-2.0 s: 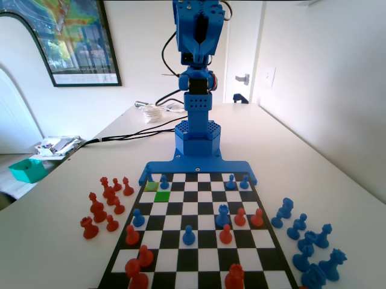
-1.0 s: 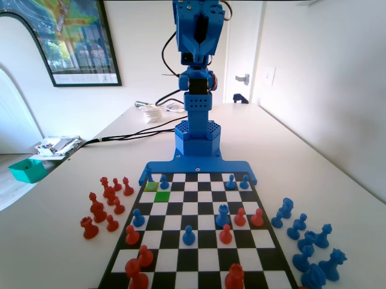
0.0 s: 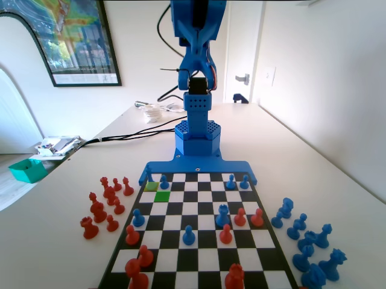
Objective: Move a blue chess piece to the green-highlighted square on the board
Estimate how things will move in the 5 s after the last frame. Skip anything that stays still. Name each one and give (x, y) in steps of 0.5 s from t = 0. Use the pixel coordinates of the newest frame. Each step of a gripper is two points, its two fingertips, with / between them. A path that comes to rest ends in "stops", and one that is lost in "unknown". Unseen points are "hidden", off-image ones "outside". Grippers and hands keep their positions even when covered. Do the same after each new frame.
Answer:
blue chess king: (150, 179) (150, 179) (150, 179) (150, 179) (150, 179) (150, 179) (150, 179) (150, 179) (150, 179) (151, 179) (151, 169)
gripper: (193, 74)/(193, 74) (181, 111)/(181, 111) (162, 143)/(163, 143) (150, 163)/(158, 162) (147, 171)/(156, 170) (145, 175)/(155, 173) (144, 183)/(154, 182) (147, 189)/(157, 188) (146, 189)/(155, 187) (146, 188)/(150, 188) (148, 180)/(151, 179)

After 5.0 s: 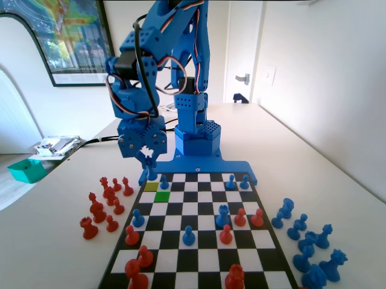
blue chess king: (151, 169) (160, 182) (161, 184) (161, 186) stops
gripper: (148, 180)/(151, 179) (156, 193)/(159, 193) (154, 198)/(157, 197) (154, 199)/(160, 198) (155, 202)/(169, 200) (160, 189)/(174, 186) (152, 154)/(153, 154) (181, 109)/(181, 109) (195, 95)/(195, 95) (195, 93)/(195, 93) (196, 80)/(196, 80)

